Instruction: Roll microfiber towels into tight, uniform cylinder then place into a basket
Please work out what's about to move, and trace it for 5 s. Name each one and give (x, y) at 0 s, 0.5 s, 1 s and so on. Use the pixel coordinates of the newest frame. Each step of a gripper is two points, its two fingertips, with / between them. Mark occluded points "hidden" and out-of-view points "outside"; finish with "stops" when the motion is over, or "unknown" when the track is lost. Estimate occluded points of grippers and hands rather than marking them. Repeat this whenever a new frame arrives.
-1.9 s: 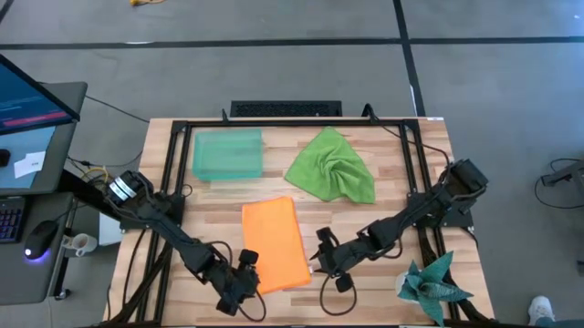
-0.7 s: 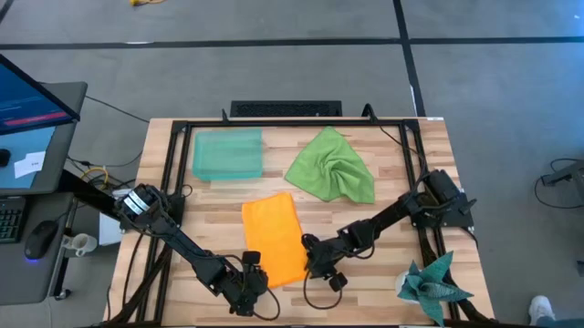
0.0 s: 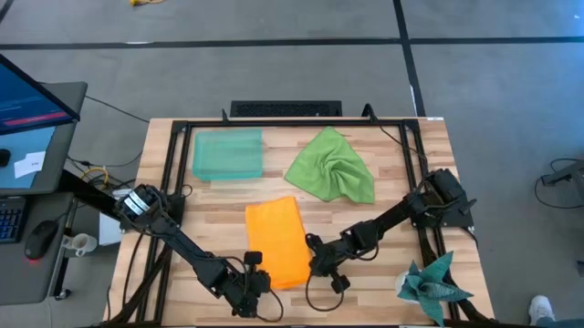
orange microfiber towel: (278, 244) (276, 243) (273, 241) (271, 229) (271, 222) (270, 232) (275, 261) (279, 255) (281, 250) stops
robot's left gripper: (268, 287)/(268, 287) (266, 291)/(266, 291) (255, 275)/(255, 276) (249, 244)/(249, 245) (244, 221)/(244, 221) (243, 255)/(243, 255) (246, 287)/(246, 288) (248, 255)/(248, 255) (252, 246)/(253, 247) (254, 255)/(254, 255) (259, 247)/(259, 247)
robot's right gripper: (312, 277)/(312, 275) (316, 279)/(315, 278) (304, 262)/(304, 262) (293, 220)/(293, 219) (293, 216)/(293, 216) (299, 258)/(299, 258) (306, 290)/(306, 290) (302, 247)/(302, 247) (304, 245)/(304, 244) (306, 263)/(306, 262) (308, 251)/(308, 250)

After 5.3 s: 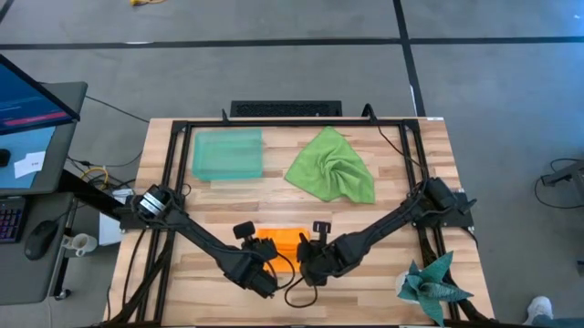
orange microfiber towel: (284, 250) (283, 250) (283, 250) (283, 248) (284, 247) (284, 247) (261, 236) (261, 236) (261, 236) (263, 244) (264, 249)
robot's left gripper: (259, 244)/(259, 245) (256, 242)/(258, 251) (255, 247)/(257, 255) (259, 253)/(262, 262) (263, 244)/(265, 252) (265, 256)/(267, 265) (243, 231)/(242, 239) (264, 232)/(267, 241) (269, 246)/(270, 255) (269, 261)/(267, 269) (253, 252)/(252, 260)
robot's right gripper: (307, 250)/(307, 249) (306, 245)/(306, 245) (305, 243)/(305, 241) (308, 236)/(310, 226) (321, 230)/(321, 220) (328, 225)/(329, 216) (326, 215)/(327, 206) stops

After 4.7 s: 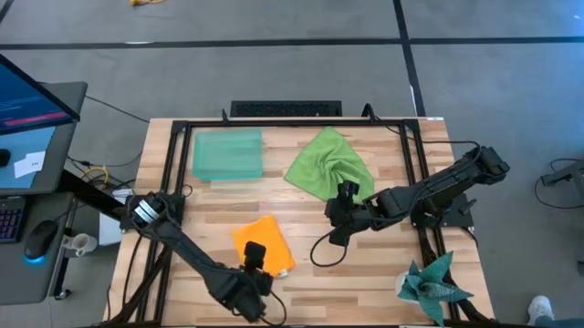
orange microfiber towel: (264, 249) (264, 249) (264, 249) (264, 249) (273, 241) stops
robot's left gripper: (263, 262)/(261, 270) (250, 247)/(249, 256) (260, 236)/(260, 245) (259, 227)/(259, 235) (270, 218)/(271, 225) (281, 219)/(282, 227) (283, 217)/(284, 225) (282, 220)/(283, 228) (269, 243)/(268, 253) (268, 251)/(268, 260) (273, 276)/(272, 286)
robot's right gripper: (325, 214)/(327, 206) (323, 215)/(325, 206) (323, 215)/(325, 206) (323, 215)/(325, 206) (322, 213)/(324, 204) (322, 213)/(324, 204) (322, 213)/(324, 204) (322, 213)/(324, 204) (324, 224)/(325, 215) (317, 252)/(315, 243) (316, 256)/(314, 246)

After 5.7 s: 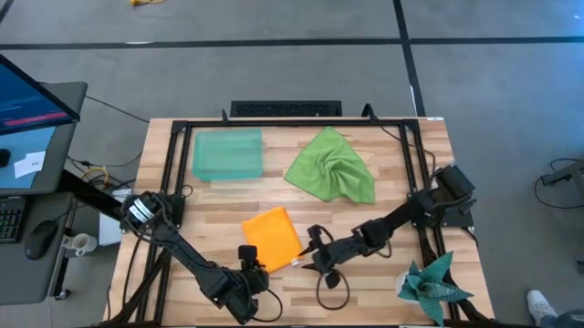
orange microfiber towel: (274, 241) (274, 241) (275, 238) (281, 240) (284, 252) (290, 267) (293, 265) (290, 254) (289, 251) (291, 252) (297, 254)
robot's left gripper: (265, 266)/(266, 275) (265, 267)/(265, 275) (265, 262)/(266, 270) (267, 261)/(268, 262) (268, 281)/(268, 282) (257, 290)/(257, 291) (259, 284)/(259, 285) (267, 278)/(266, 279) (268, 272)/(266, 281) (274, 270)/(273, 281) (277, 274)/(277, 274)
robot's right gripper: (301, 268)/(297, 256) (297, 262)/(293, 251) (299, 257)/(296, 247) (302, 259)/(302, 258) (306, 266)/(305, 265) (317, 290)/(317, 290) (309, 277)/(308, 277) (305, 268)/(305, 267) (305, 267)/(305, 267) (304, 267)/(304, 266) (313, 276)/(313, 275)

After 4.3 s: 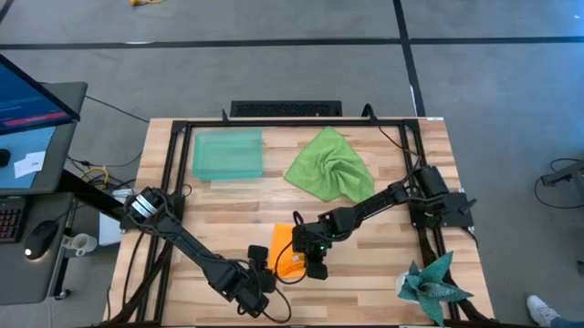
orange microfiber towel: (289, 251) (294, 253) (299, 256) (304, 258) (309, 261) (310, 261) (310, 261) (312, 261) (315, 259) (317, 256) (319, 254)
robot's left gripper: (270, 270)/(269, 281) (275, 269)/(274, 277) (280, 286)/(280, 286) (285, 276)/(285, 277) (290, 262)/(290, 266) (283, 266)/(282, 270) (288, 284)/(286, 288) (294, 277)/(292, 281) (297, 269)/(296, 273) stops
robot's right gripper: (305, 267)/(305, 266) (307, 270)/(307, 270) (321, 286)/(321, 285) (324, 286)/(324, 285) (328, 284)/(328, 284) (328, 284)/(328, 284) (327, 284)/(327, 283) (327, 284)/(327, 283) (329, 286)/(329, 284) (329, 288)/(329, 281) (334, 277)/(334, 271)

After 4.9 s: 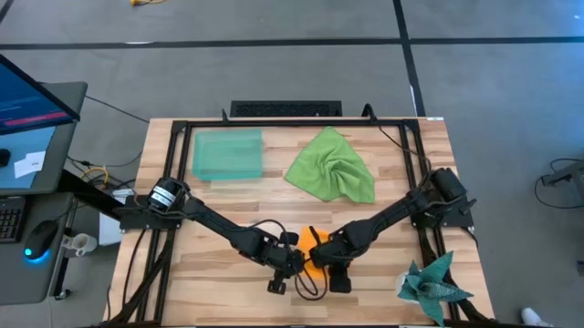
orange microfiber towel: (318, 254) (322, 252) (326, 251) (327, 251) (329, 250) (329, 249) (329, 248) (329, 248) (329, 247) (331, 246) (334, 245)
robot's left gripper: (297, 267)/(296, 271) (300, 262)/(299, 266) (302, 259)/(302, 264) (303, 256)/(303, 260) (303, 256)/(303, 260) (303, 256)/(303, 260) (304, 252)/(304, 256) (305, 253)/(304, 257) (308, 261)/(306, 266) (309, 253)/(305, 265) (307, 243)/(306, 249)

